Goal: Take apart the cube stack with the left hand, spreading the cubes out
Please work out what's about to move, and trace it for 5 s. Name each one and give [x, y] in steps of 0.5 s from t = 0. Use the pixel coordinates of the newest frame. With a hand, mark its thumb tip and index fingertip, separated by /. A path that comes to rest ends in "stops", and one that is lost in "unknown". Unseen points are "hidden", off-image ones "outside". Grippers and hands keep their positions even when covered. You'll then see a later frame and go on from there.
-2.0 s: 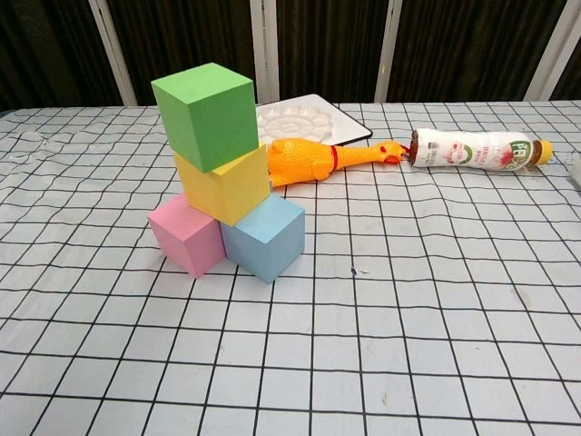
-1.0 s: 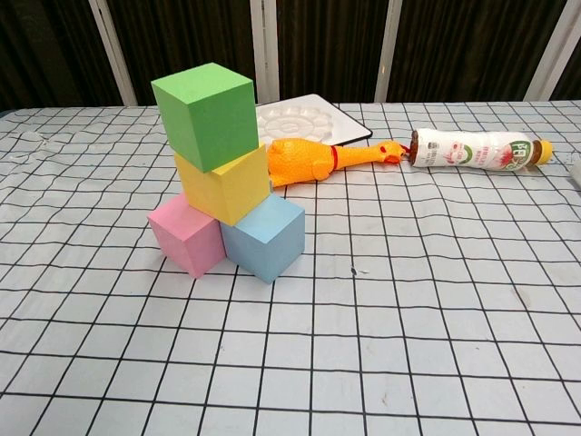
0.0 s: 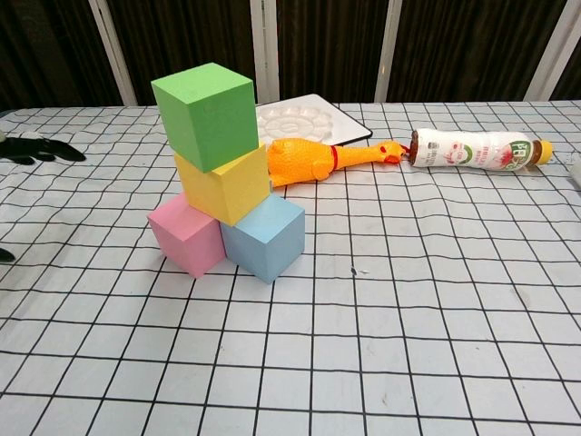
pink cube: [188, 233] [188, 233] [188, 233] [190, 233] [190, 233] [190, 233] [198, 231] [207, 234] [192, 233] [172, 203] [91, 193]
green cube: [207, 116] [207, 116] [210, 115] [214, 116] [214, 116] [214, 116] [237, 115] [263, 121] [257, 121] stops
yellow cube: [222, 176] [222, 176] [224, 176] [230, 176] [230, 176] [230, 176] [247, 178] [271, 185] stops
light blue cube: [263, 236] [263, 236] [264, 236] [270, 236] [270, 236] [270, 236] [281, 240] [305, 249] stops
light blue cube: [238, 197] [238, 197] [238, 197] hidden hidden hidden hidden [274, 208] stops
left robot hand: [14, 258]/[84, 159] [120, 274]/[175, 180] [166, 268]/[207, 174] [166, 258]/[209, 166] [150, 261]/[192, 174] [153, 267]/[198, 180] [184, 272]/[231, 183] [204, 282]/[251, 191] [187, 270]/[232, 181] [172, 238]/[210, 155] [88, 232]/[138, 146]

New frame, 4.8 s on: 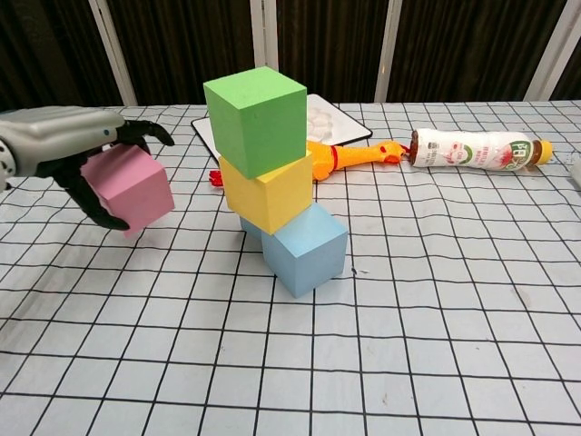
pink cube: [128, 189] [36, 200] [28, 226] [23, 242] stops
green cube: [257, 121] [257, 121] [257, 121] [257, 121] [257, 121] [257, 121] [262, 120] [291, 122] [351, 174] [390, 297] [379, 374]
yellow cube: [267, 185] [267, 185] [267, 185] [267, 185] [267, 185] [267, 185] [269, 184] [289, 186] [328, 201] [359, 243] [381, 283]
light blue cube: [305, 249] [305, 249] [305, 249] [305, 249] [305, 249] [305, 249] [305, 249] [318, 251] [335, 255] stops
light blue cube: [272, 208] [272, 208] [272, 208] [272, 208] [272, 208] [272, 208] [273, 208] [276, 210] [267, 194] [201, 146] [114, 121]
left robot hand: [127, 227]/[172, 144] [29, 239]/[86, 150] [15, 262]/[80, 173] [15, 243]/[78, 149] [84, 203]/[131, 107] [183, 212]/[220, 123] [233, 222]/[269, 135] [271, 233]/[306, 147] [284, 221]/[314, 133] [223, 176]/[252, 84] [136, 155]/[168, 61]

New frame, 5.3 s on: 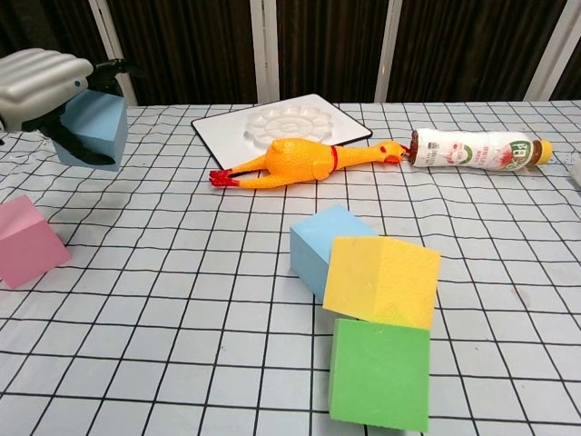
green cube: [379, 374] [379, 374] [379, 374] [379, 374] [379, 374] [379, 374] [384, 364] [391, 348] stops
yellow cube: [381, 283] [381, 283] [381, 283] [381, 283] [381, 283] [381, 283] [389, 283] [399, 282] stops
light blue cube: [334, 254] [334, 254] [334, 254] [334, 254] [334, 254] [334, 254] [336, 253] [328, 240] [289, 210] [251, 186] [248, 189]
light blue cube: [91, 130] [146, 157] [149, 166] stops
left robot hand: [113, 162]/[143, 74] [144, 173]/[180, 88] [176, 159]/[215, 60] [204, 175]/[258, 59] [192, 248]/[264, 142] [255, 267]/[318, 165] [320, 279]/[377, 181] [330, 269]/[382, 173] [289, 237]/[339, 143] [252, 208]/[302, 112] [277, 197]/[324, 79]

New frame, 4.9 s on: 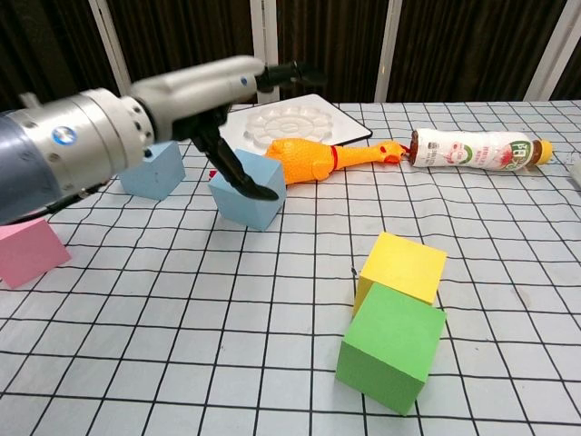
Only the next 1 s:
robot's left hand: [295, 138] outside outside

